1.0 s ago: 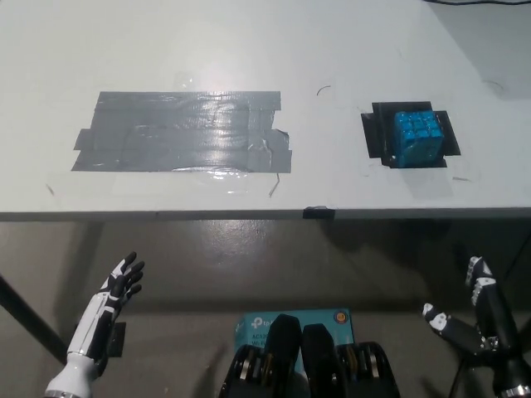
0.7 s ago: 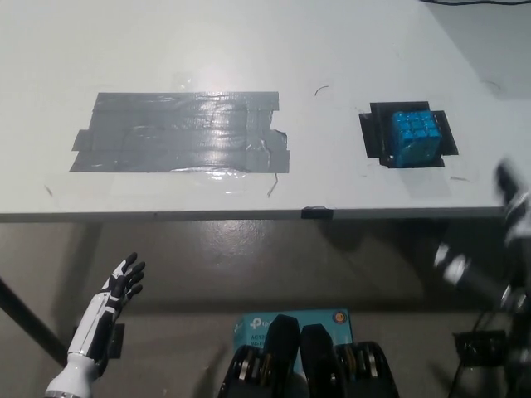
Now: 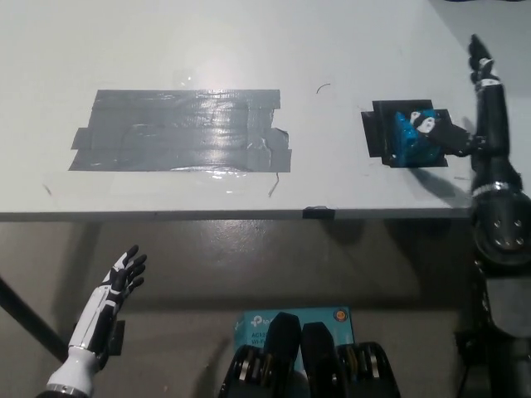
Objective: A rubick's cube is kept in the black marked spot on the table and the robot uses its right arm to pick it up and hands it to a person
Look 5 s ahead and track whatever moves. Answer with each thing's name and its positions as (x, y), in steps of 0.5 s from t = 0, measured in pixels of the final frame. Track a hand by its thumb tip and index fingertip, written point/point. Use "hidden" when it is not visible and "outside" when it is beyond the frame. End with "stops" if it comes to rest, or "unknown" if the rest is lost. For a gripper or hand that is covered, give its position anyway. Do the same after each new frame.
blue Rubik's cube: (417, 139) (417, 139) (417, 139) (413, 134) (411, 131) (414, 114) (421, 63) (426, 22) hidden (362, 2) (342, 20)
left robot hand: (122, 270)/(136, 245) (123, 266)/(137, 241) (124, 257)/(138, 232) (124, 255)/(138, 230) (124, 248)/(138, 222) (125, 240)/(139, 215) (126, 241)/(139, 215) (126, 242)/(140, 217) (127, 243)/(141, 217) (127, 244)/(142, 218) (130, 239)/(144, 213)
right robot hand: (413, 116)/(474, 36) (387, 143)/(436, 81) (387, 144)/(437, 90) (387, 134)/(430, 89) (389, 120)/(408, 98) (395, 103)/(427, 70) (403, 51)/(455, 19) (407, 12)/(465, 0) outside outside (320, 3)/(358, 0)
human hand: outside outside outside outside outside outside outside outside (286, 41)/(313, 92) (290, 55)/(324, 104) (295, 28)/(325, 70)

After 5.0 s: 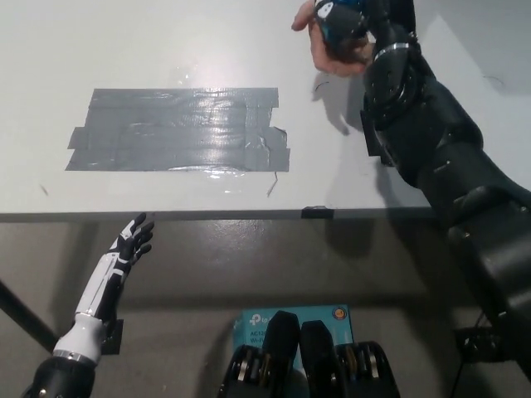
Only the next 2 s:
blue Rubik's cube: (342, 20) (323, 25) hidden hidden hidden
left robot hand: (130, 239)/(144, 213) (131, 235)/(146, 209) (131, 235)/(146, 209) (133, 239)/(147, 215) (133, 252)/(147, 228)
right robot hand: (320, 3)/(358, 0) (307, 50)/(351, 0) outside (329, 46)/(402, 0) (389, 172)/(441, 103)
human hand: (295, 28)/(325, 70) (288, 22)/(300, 65) outside outside outside

